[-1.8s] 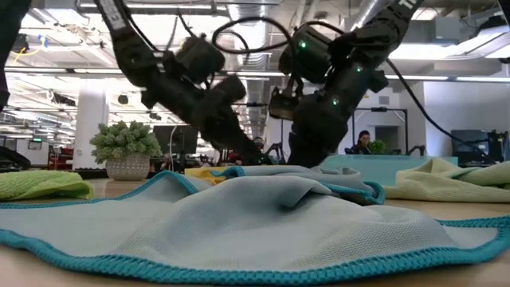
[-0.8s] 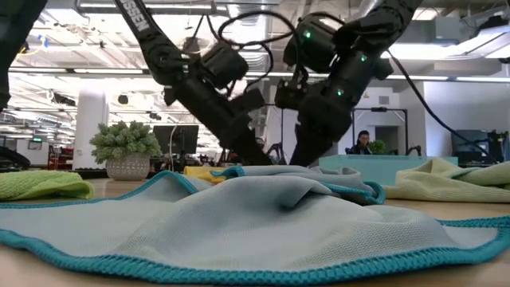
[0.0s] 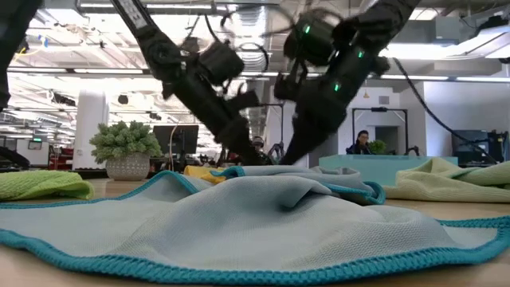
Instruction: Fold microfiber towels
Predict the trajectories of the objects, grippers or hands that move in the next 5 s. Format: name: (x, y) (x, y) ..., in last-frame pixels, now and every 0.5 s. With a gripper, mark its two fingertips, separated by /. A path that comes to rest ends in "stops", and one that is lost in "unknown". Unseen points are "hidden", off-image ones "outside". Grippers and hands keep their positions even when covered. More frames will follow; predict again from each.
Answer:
robot's left gripper: (261, 161)/(261, 161) (226, 134)/(226, 134) (206, 165)/(206, 165) (205, 184)/(205, 184) (203, 181)/(203, 181) (192, 181)/(192, 181) (203, 158)/(203, 158) (249, 171)/(249, 171) (246, 186)/(246, 186) (235, 169)/(235, 169) (217, 131)/(217, 131)
robot's right gripper: (283, 163)/(283, 163) (275, 128)/(275, 128) (255, 172)/(255, 172) (250, 184)/(250, 184) (257, 158)/(257, 158) (266, 188)/(266, 188) (258, 158)/(258, 158) (282, 175)/(282, 175) (292, 183)/(292, 183) (278, 143)/(278, 143) (260, 130)/(261, 130)

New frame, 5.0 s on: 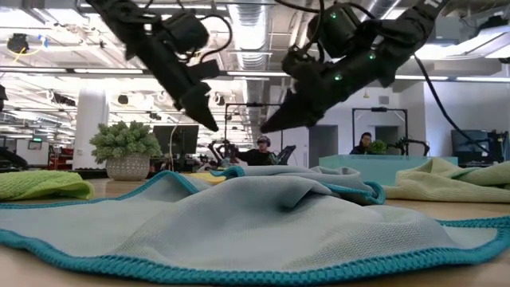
robot's left gripper: (217, 131)/(217, 131) (198, 143)/(198, 143) (192, 147)/(192, 147) (188, 152)/(188, 152) (196, 186)/(196, 186) (193, 189)/(193, 189) (235, 140)/(235, 140) (269, 191)/(269, 191) (273, 183)/(273, 183) (245, 166)/(245, 166) (228, 183)/(228, 183)
robot's right gripper: (260, 130)/(261, 130) (238, 144)/(238, 144) (245, 159)/(245, 159) (237, 147)/(237, 147) (242, 179)/(242, 179) (248, 187)/(248, 187) (256, 103)/(256, 104) (289, 96)/(289, 96) (294, 103)/(295, 103) (299, 96)/(299, 96) (299, 94)/(299, 95)

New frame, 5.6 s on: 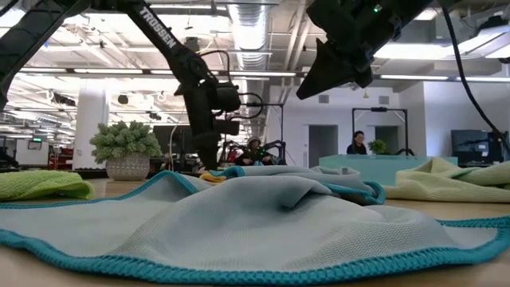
robot's left gripper: (214, 176)/(214, 176) (221, 166)/(221, 166) (202, 179)/(202, 179) (206, 166)/(206, 166) (200, 177)/(200, 177) (188, 159)/(188, 159) (205, 113)/(205, 113) (217, 156)/(217, 151) (228, 179)/(241, 165) (213, 191)/(226, 179) (220, 185)/(229, 175)
robot's right gripper: (300, 95)/(300, 96) (305, 100)/(305, 100) (309, 103)/(309, 103) (307, 101)/(308, 102) (308, 101)/(308, 101) (310, 104)/(310, 104) (315, 100)/(315, 100) (332, 90)/(333, 91) (380, 56)/(380, 57) (388, 50)/(388, 51) (388, 50)/(388, 51)

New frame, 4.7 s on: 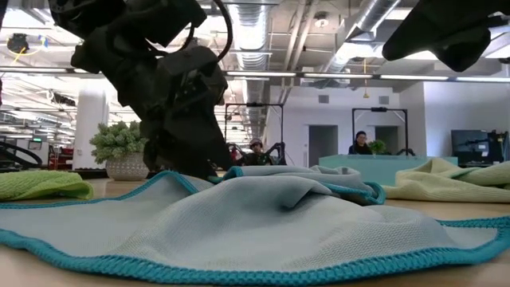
grey towel with teal trim: (255, 217) (255, 217) (251, 214) (246, 210) (243, 210) (243, 210) (243, 210) (230, 195) (237, 127) (244, 80) (241, 82)
lime green towel: (40, 186) (40, 186) (40, 186) (40, 186) (40, 186) (40, 186) (40, 186) (40, 186) (40, 186) (40, 186) (30, 176)
robot's left gripper: (220, 186)/(232, 171) (223, 182)/(226, 177) (236, 115)/(236, 115) (212, 116)/(212, 116) (213, 118)/(213, 118) (213, 118)/(213, 118) (212, 118)/(212, 118) (201, 96)/(201, 96) outside outside outside
robot's right gripper: (388, 50)/(388, 51) (388, 50)/(388, 51) (396, 76)/(396, 77) (359, 170)/(374, 188) (344, 195)/(362, 212) (338, 179)/(354, 196) (331, 172)/(348, 191) (347, 135)/(347, 136) outside outside outside

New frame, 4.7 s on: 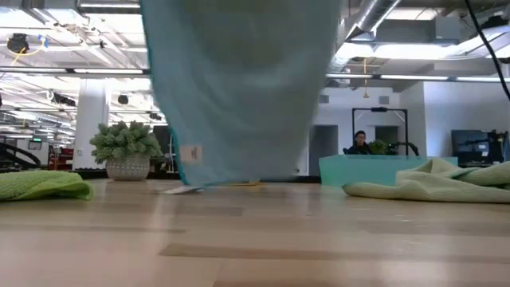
grey towel with teal trim: (241, 72) (241, 88) (208, 37) (386, 66) (344, 117) (221, 153) (217, 168) (214, 170) (206, 184) (212, 182) (215, 183)
lime green towel: (40, 186) (24, 170) (37, 181) (41, 185) (38, 183) stops
robot's left gripper: outside outside outside outside (164, 14)/(164, 14) (150, 72)/(150, 72) (112, 122)/(112, 122) (102, 114)/(102, 114) (91, 149)/(91, 149) (69, 157)/(69, 157) (68, 158)/(65, 156)
robot's right gripper: outside outside outside outside (333, 36)/(333, 36) (329, 94)/(329, 94) (356, 124)/(356, 124) (356, 122)/(356, 122) (369, 170)/(369, 170) (386, 174)/(386, 174) (399, 182)/(398, 180)

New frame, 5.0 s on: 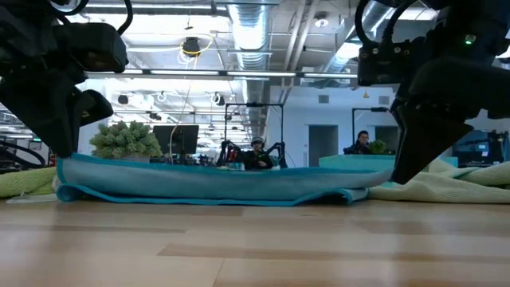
grey towel with teal trim: (215, 183) (217, 186) (218, 189) (219, 190) (210, 186) (201, 180) (210, 180) (216, 181) stops
robot's left gripper: (68, 158)/(65, 156) (114, 130)/(110, 128) (143, 156)/(142, 157) (129, 191)/(125, 194) (134, 172)/(133, 172) (152, 123)/(152, 123) (146, 144)/(145, 144) (142, 147)/(142, 147) (130, 150)/(130, 150) stops
robot's right gripper: (399, 182)/(398, 180) (391, 140)/(389, 139) (335, 127)/(340, 129) (333, 128)/(336, 129) (315, 109)/(318, 115) (300, 133)/(308, 136) (316, 184)/(322, 184) (323, 185)/(324, 185) (323, 159)/(324, 159) (318, 176)/(331, 174) (322, 178)/(329, 177)

